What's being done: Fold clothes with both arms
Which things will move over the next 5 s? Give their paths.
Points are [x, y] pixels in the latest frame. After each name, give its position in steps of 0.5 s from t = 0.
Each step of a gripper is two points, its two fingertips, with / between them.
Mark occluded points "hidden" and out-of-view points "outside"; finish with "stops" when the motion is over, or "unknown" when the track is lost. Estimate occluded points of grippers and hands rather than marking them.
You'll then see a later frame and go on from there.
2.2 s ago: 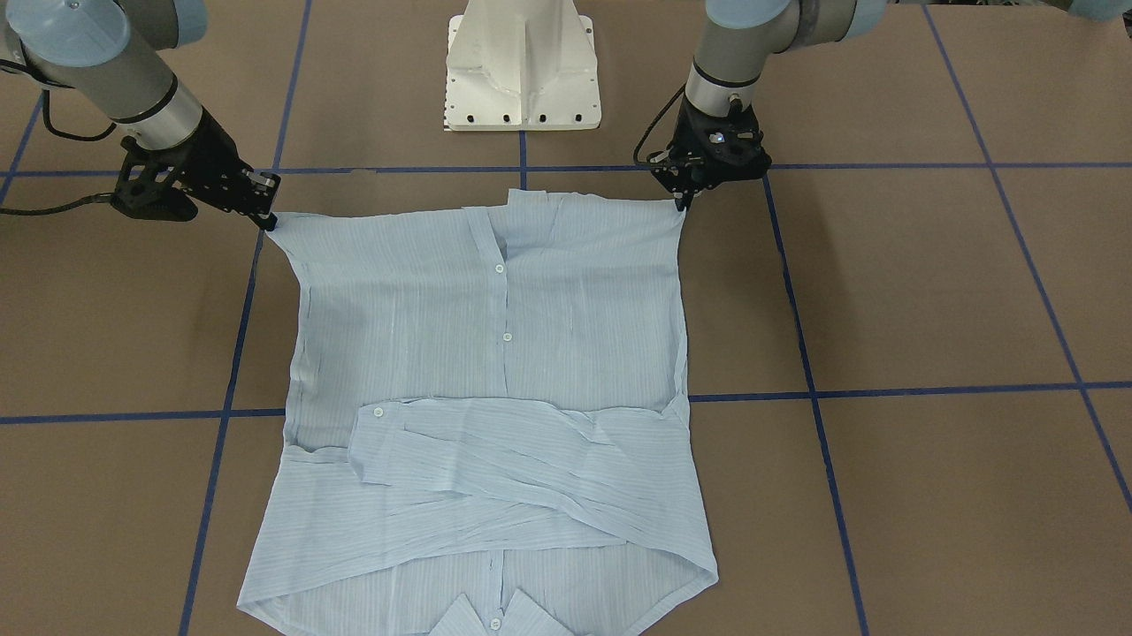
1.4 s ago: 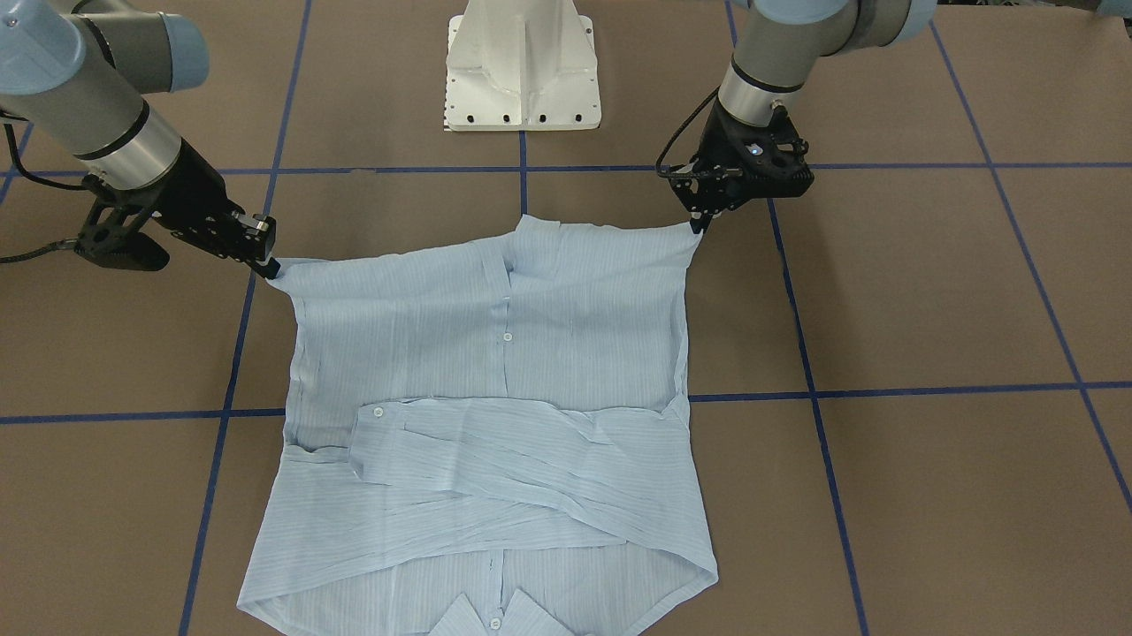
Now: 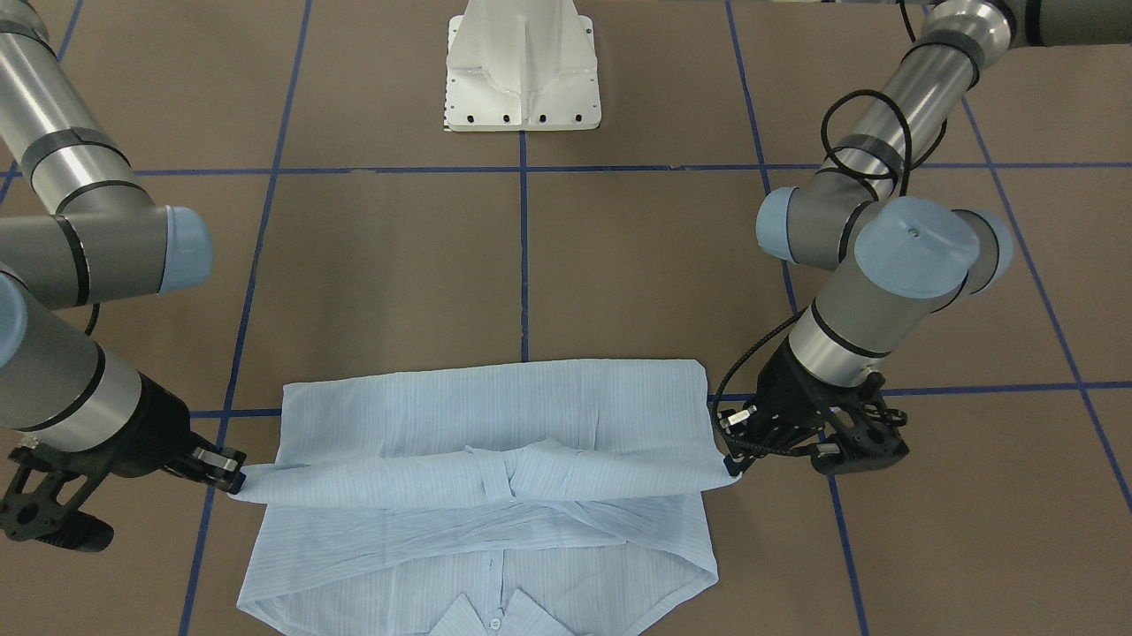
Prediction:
light blue striped shirt: [486, 496] [486, 498] [486, 500] [487, 500] [488, 500] [488, 500] [488, 500] [488, 500] [488, 500] [488, 500] [463, 476]
robot's left gripper: [731, 470]/[731, 470] [741, 508]/[741, 508] [748, 528]/[748, 528] [743, 533]/[737, 534] [774, 525]/[724, 533] [790, 504]/[729, 514] [785, 498]/[726, 509] [787, 493]/[729, 505] [789, 489]/[731, 500] [794, 483]/[736, 494] [793, 482]/[736, 492]
robot's right gripper: [237, 483]/[237, 483] [236, 511]/[236, 511] [233, 533]/[233, 533] [235, 547]/[233, 546] [272, 553]/[215, 537] [288, 486]/[220, 473] [307, 437]/[243, 427] [318, 415]/[259, 408] [312, 408]/[276, 405] [306, 404]/[292, 402] [288, 386]/[288, 386]

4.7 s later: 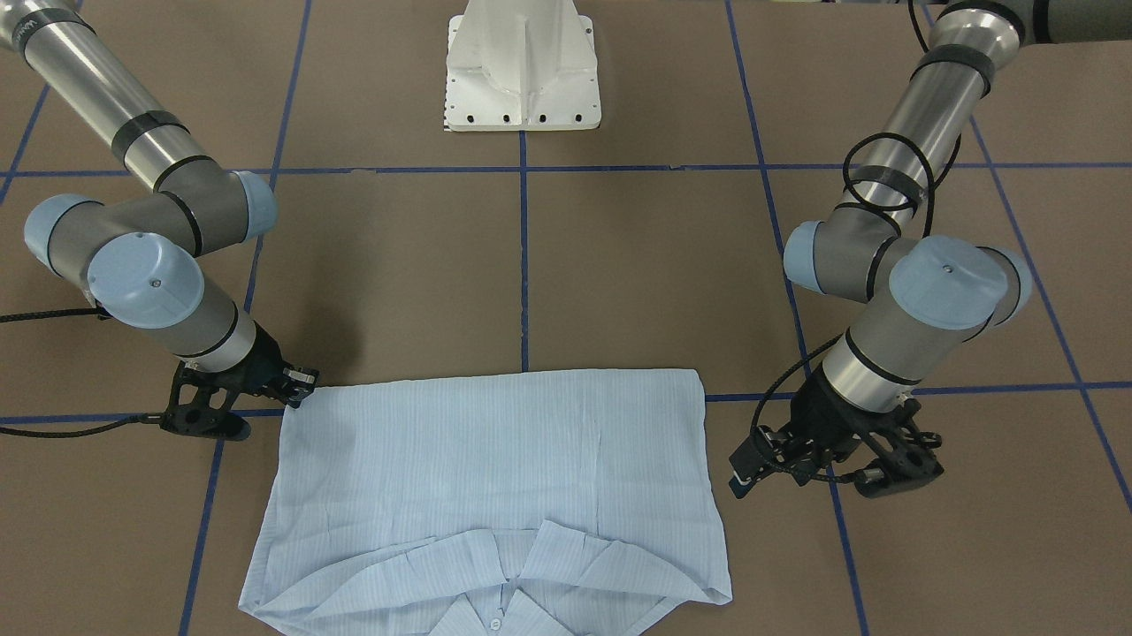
light blue striped shirt: [488, 500] [439, 452] [393, 401] [382, 314] [380, 285] [382, 275] stops
robot's left gripper: [793, 482]/[736, 493] [793, 481]/[736, 491] [800, 459]/[745, 469] [802, 451]/[749, 461] [799, 450]/[745, 459] [748, 395]/[696, 398] [674, 307]/[624, 315] [625, 282]/[574, 298] [597, 296]/[548, 315] [589, 300]/[545, 318] [587, 300]/[548, 316]
robot's right gripper: [296, 401]/[296, 401] [272, 345]/[271, 345] [264, 221]/[263, 221] [339, 107]/[339, 107] [351, 65]/[349, 65] [374, 102]/[330, 122] [348, 169]/[289, 190] [332, 223]/[268, 244] [334, 233]/[265, 255] stops

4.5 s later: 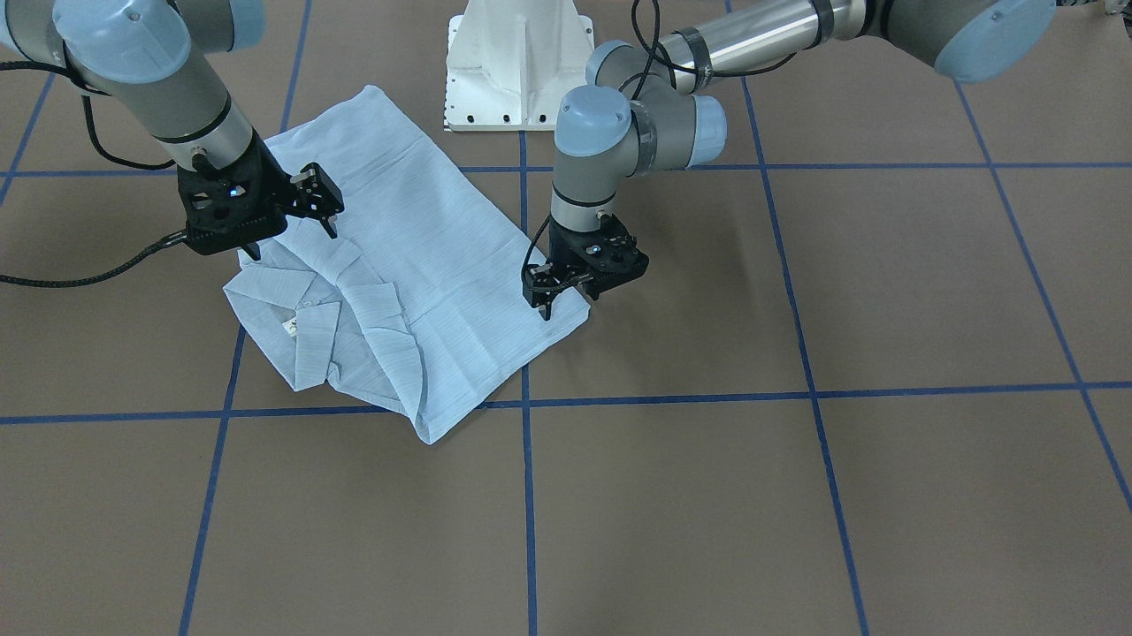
light blue striped shirt: [382, 274] [382, 274] [382, 274] [382, 274] [385, 277] [425, 309] [466, 343] [479, 364] [493, 384] stops
robot's left gripper: [589, 300]/[545, 318] [587, 300]/[548, 316] [580, 302]/[552, 313] [570, 305]/[562, 308] [579, 322]/[579, 322] [623, 371]/[623, 372] [619, 448]/[618, 448] [621, 522]/[620, 522] [625, 536]/[624, 536] [654, 533]/[606, 539] [718, 453]/[653, 458]
robot's right gripper: [332, 234]/[262, 255] [332, 233]/[262, 252] [332, 232]/[263, 251] [332, 232]/[262, 251] [333, 232]/[263, 250] [340, 231]/[270, 245] [342, 230]/[273, 245] [342, 231]/[272, 246] [343, 231]/[273, 246] [362, 233]/[293, 248] [403, 234]/[337, 250]

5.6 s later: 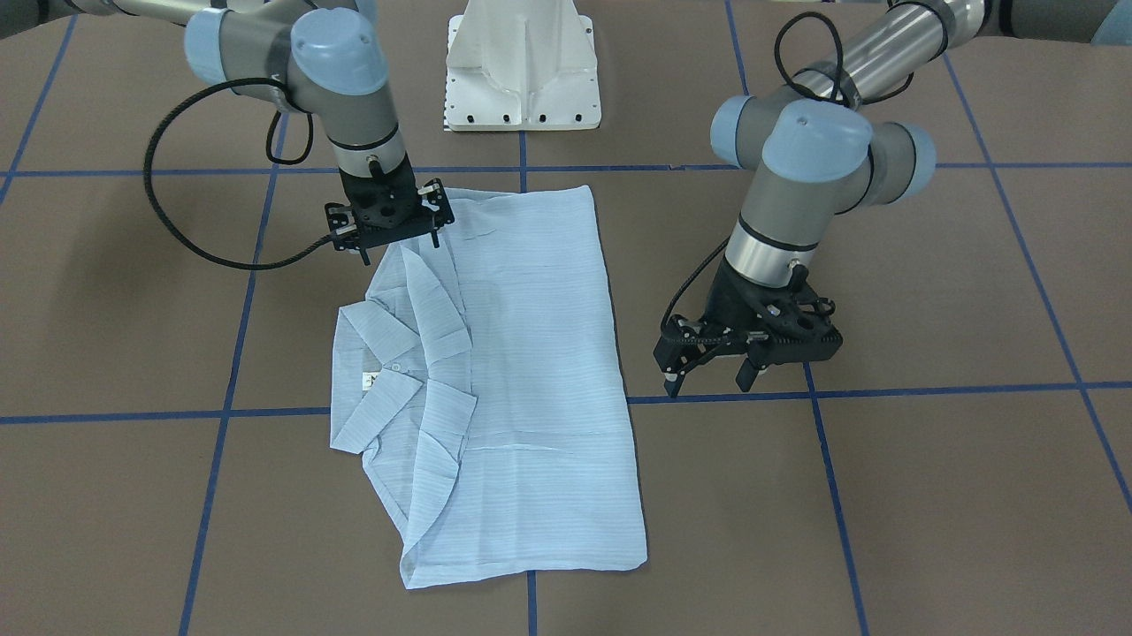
robot's left gripper: [734, 351]/[668, 354] [734, 342]/[668, 345] [725, 339]/[661, 342] [720, 338]/[656, 340] [705, 329]/[642, 332] [700, 327]/[638, 330] [692, 319]/[630, 321] [618, 245]/[563, 250] [604, 202]/[557, 207] [594, 190]/[552, 194] [592, 192]/[555, 197]
robot's right gripper: [450, 252]/[391, 267] [462, 249]/[406, 265] [452, 255]/[396, 270] [430, 267]/[373, 282] [379, 288]/[319, 304] [339, 293]/[272, 313] [372, 277]/[305, 301] [386, 233]/[318, 254] [390, 218]/[322, 235] stops

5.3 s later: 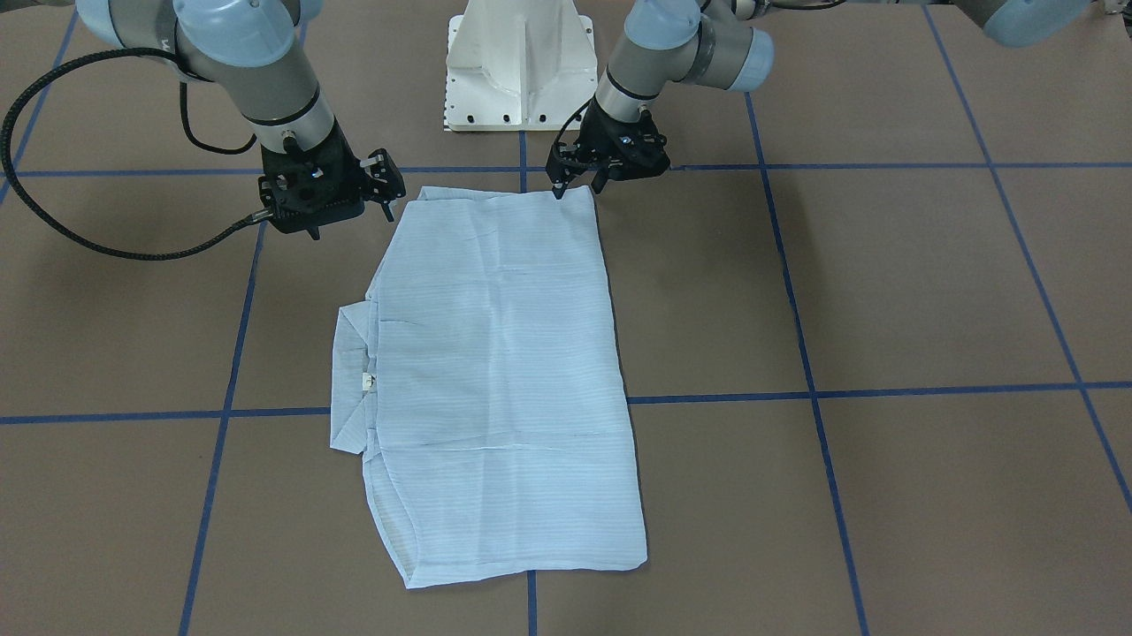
robot's left gripper: [592, 194]/[556, 198] [593, 196]/[557, 201] [586, 198]/[561, 202] [585, 199]/[563, 202] [573, 204]/[572, 204] [569, 205]/[569, 205] stops
robot's right gripper: [388, 218]/[320, 235] [388, 218]/[320, 235] [388, 218]/[321, 235] [387, 219]/[319, 235] [385, 219]/[318, 235] [425, 213]/[362, 214] [441, 223]/[390, 203] [434, 231]/[394, 200] [442, 216]/[402, 185] stops

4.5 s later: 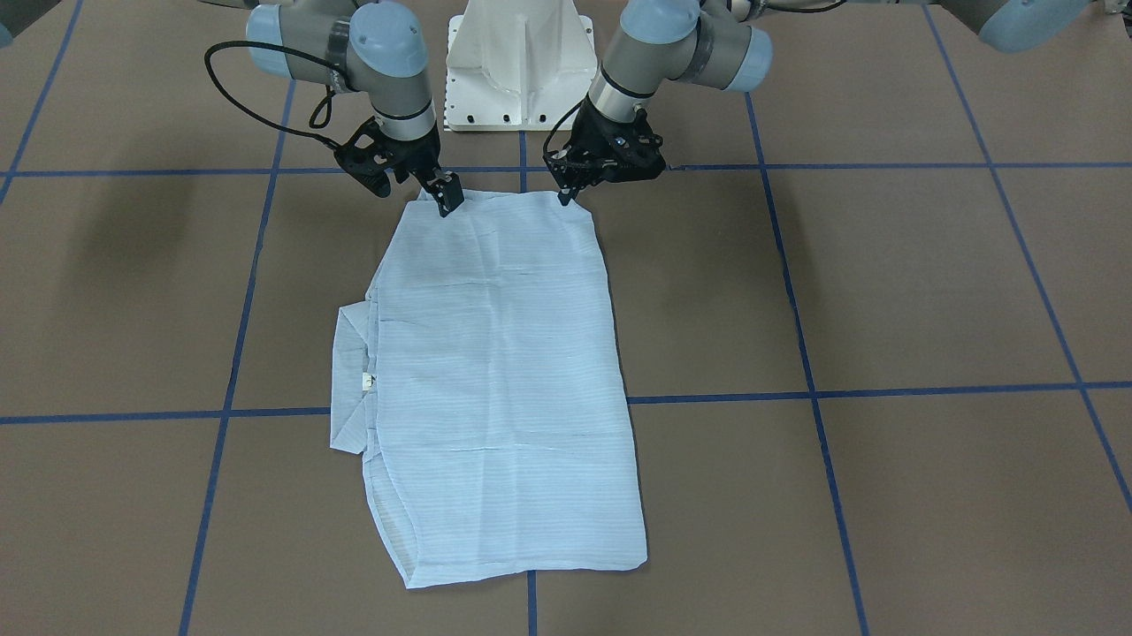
light blue striped shirt: [495, 387] [495, 387] [495, 387] [495, 387] [495, 387] [494, 385] [491, 381] [490, 377] [490, 352] [489, 300] [488, 249]
robot's left gripper: [562, 205]/[562, 205] [563, 205]/[562, 205] [563, 206]/[562, 206] [563, 206]/[562, 206] [561, 206]/[560, 206] [561, 206]/[561, 206] [561, 207]/[561, 207] [557, 196]/[557, 196] [554, 140]/[553, 140] [572, 65]/[571, 65] [581, 39]/[581, 39]
robot's right gripper: [445, 213]/[405, 183] [445, 214]/[405, 184] [448, 215]/[407, 186] [452, 219]/[411, 190] [451, 219]/[413, 192] [448, 217]/[422, 199] [439, 213]/[433, 209] [443, 201]/[442, 200] [445, 163]/[443, 163] [441, 80]/[440, 79] [425, 73]/[424, 73]

